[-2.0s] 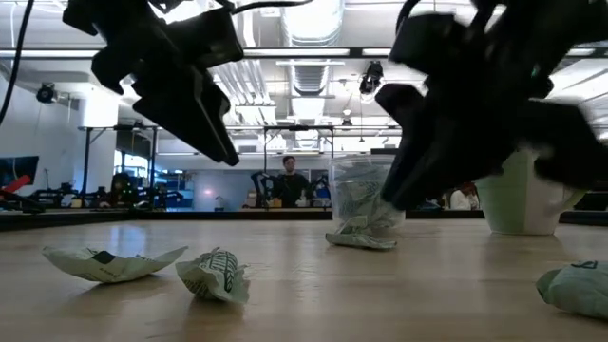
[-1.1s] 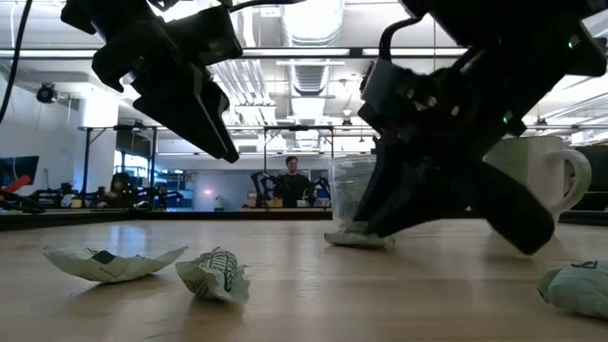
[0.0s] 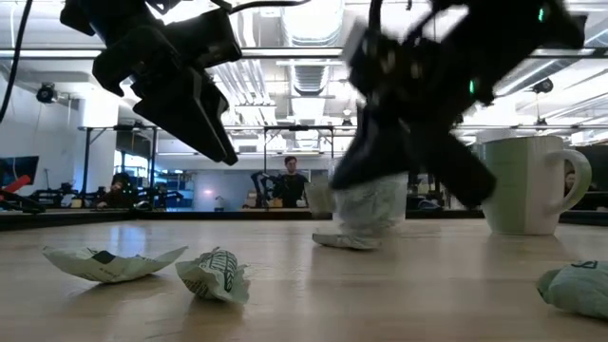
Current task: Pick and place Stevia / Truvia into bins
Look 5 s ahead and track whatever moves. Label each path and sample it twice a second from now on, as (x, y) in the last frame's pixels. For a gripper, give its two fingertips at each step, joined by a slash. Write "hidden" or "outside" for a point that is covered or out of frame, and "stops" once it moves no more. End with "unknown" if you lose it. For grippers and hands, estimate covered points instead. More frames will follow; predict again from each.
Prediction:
small crumpled green sweetener packet: (319, 197) (351, 116) (355, 137) (359, 159) (364, 181) (366, 185) (367, 189) stops
robot's left gripper: (234, 160)/(224, 157) (232, 162)/(222, 160) (234, 162)/(224, 160) (232, 166)/(222, 164) (233, 165)/(224, 163) (234, 164)/(225, 163) (233, 166)/(223, 165) (232, 168)/(223, 167) (292, 146)/(276, 142) (336, 213)/(325, 223) (334, 239)/(327, 246)
robot's right gripper: (335, 191)/(335, 191) (358, 108)/(358, 108) (379, 152)/(379, 152) (405, 159)/(403, 156) (389, 130)/(387, 126) (360, 142)/(359, 141) (358, 196)/(358, 196) (354, 162)/(354, 162) (389, 100)/(382, 102) (474, 61)/(466, 63) (499, 74)/(491, 77)

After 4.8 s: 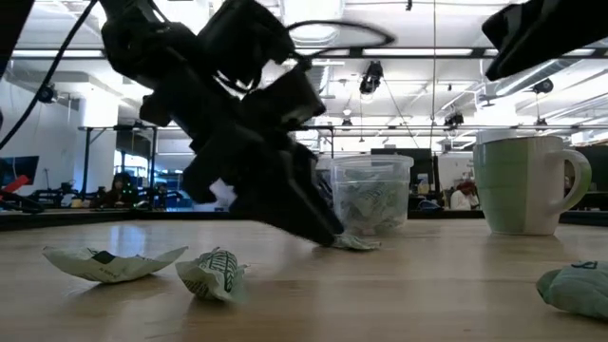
flat green sweetener packet: (347, 241) (349, 243) (314, 200) (331, 190) (351, 183) (365, 179) stops
puffy green sweetener packet: (581, 289) (581, 289) (581, 289) (581, 289) (581, 289) (581, 289) (581, 289) (581, 289) (582, 288) (584, 280) (586, 273)
robot's left gripper: (340, 230)/(333, 240) (328, 244)/(324, 248) (307, 209)/(307, 209) (331, 98)/(331, 98) (353, 141)/(353, 141) (350, 139)/(352, 145) (292, 133)/(290, 135) (251, 154)/(240, 156) (247, 157)/(236, 159) stops
robot's right gripper: (497, 75)/(489, 77) (499, 77)/(492, 80) (501, 85)/(495, 87) (502, 89)/(496, 90) (501, 87)/(495, 89) (502, 89)/(495, 90) (502, 68)/(493, 72) (573, 36)/(548, 49) outside/(589, 225) outside/(578, 281) outside/(597, 288)

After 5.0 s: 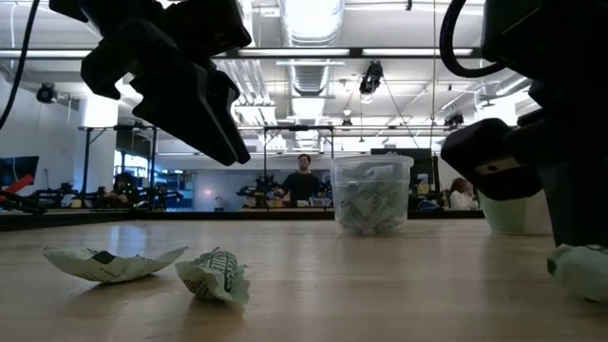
puffy green sweetener packet: (586, 273) (502, 188) (419, 104) (371, 110) (372, 162) (374, 174) stops
green Stevia packet with logo: (214, 276) (214, 276) (214, 276) (214, 276) (214, 276) (214, 276) (214, 276) (217, 275) (225, 274) (232, 274) (232, 274)
robot's left gripper: (246, 158)/(235, 159) (245, 159)/(234, 161) (244, 160)/(233, 162) (243, 161)/(232, 164) (235, 172)/(222, 176) (241, 166)/(224, 165) (253, 182)/(218, 173) (250, 250)/(204, 246) (260, 269)/(237, 271) (267, 265)/(265, 265) (193, 201)/(191, 201)
robot's right gripper: outside/(600, 288) (558, 258)/(558, 258) (457, 126)/(457, 126) (385, 96)/(385, 96) (379, 144)/(379, 143) (384, 124)/(384, 122) (465, 51)/(446, 60) (492, 46)/(474, 55) (494, 65)/(482, 70) (499, 77)/(485, 82) (498, 81)/(487, 85)

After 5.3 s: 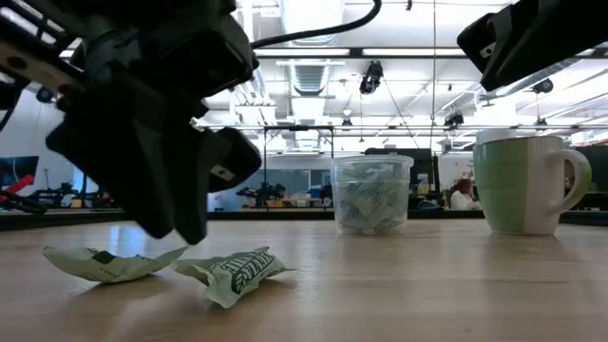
curved green sweetener packet: (114, 265) (114, 265) (133, 255) (197, 236) (287, 209) (314, 190) (340, 171) (351, 163) stops
green Stevia packet with logo: (232, 274) (232, 274) (232, 274) (232, 274) (232, 274) (232, 274) (232, 274) (232, 274) (232, 274) (232, 274) (269, 266)
robot's left gripper: (198, 239)/(176, 235) (202, 272)/(154, 266) (177, 276)/(175, 276) (235, 259)/(235, 259) (299, 139)/(299, 139) (353, 87)/(353, 87) (365, 118)/(366, 119) (345, 102)/(337, 97) (292, 114)/(249, 95) (306, 214)/(248, 200) (322, 268)/(281, 274)
robot's right gripper: (499, 85)/(489, 88) (497, 82)/(487, 85) (497, 82)/(487, 85) (497, 82)/(487, 86) (497, 82)/(488, 86) (496, 81)/(486, 84) (497, 84)/(487, 87) (498, 86)/(488, 89) (501, 95)/(491, 98) (499, 98)/(489, 100) (498, 104)/(488, 106)

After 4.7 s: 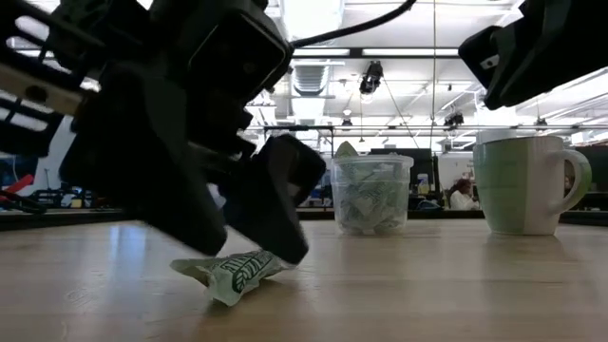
green Stevia packet with logo: (232, 274) (294, 260) (296, 247) (283, 245) (271, 242) (272, 238) (283, 225) (301, 195) (331, 155) (362, 122) (369, 132)
robot's left gripper: (299, 255)/(233, 247) (323, 271)/(300, 286) (301, 246)/(294, 263) (293, 225)/(284, 236) (264, 242)/(247, 255) (272, 231)/(263, 245) (265, 240)/(265, 241) (272, 225)/(272, 225) (332, 141)/(332, 141) (361, 121)/(361, 121) (359, 128)/(361, 130)

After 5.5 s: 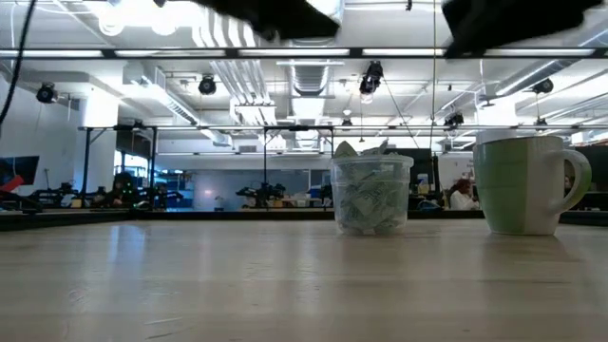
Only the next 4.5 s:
robot's left gripper: (336, 41)/(340, 37) (272, 1)/outside (233, 8)/outside (194, 36)/(191, 26) (177, 39)/(169, 27) (175, 53)/(169, 46) (161, 72)/(159, 68) (158, 81)/(155, 77) (157, 96)/(152, 92) (152, 90)/(137, 86)
robot's right gripper: (464, 70)/(456, 72) outside (463, 1)/(460, 5) (478, 43)/(474, 46) (494, 30)/(490, 34) (496, 40)/(492, 43) (499, 59)/(494, 62) (492, 75)/(489, 77) (489, 95)/(485, 97) (498, 90)/(493, 92)

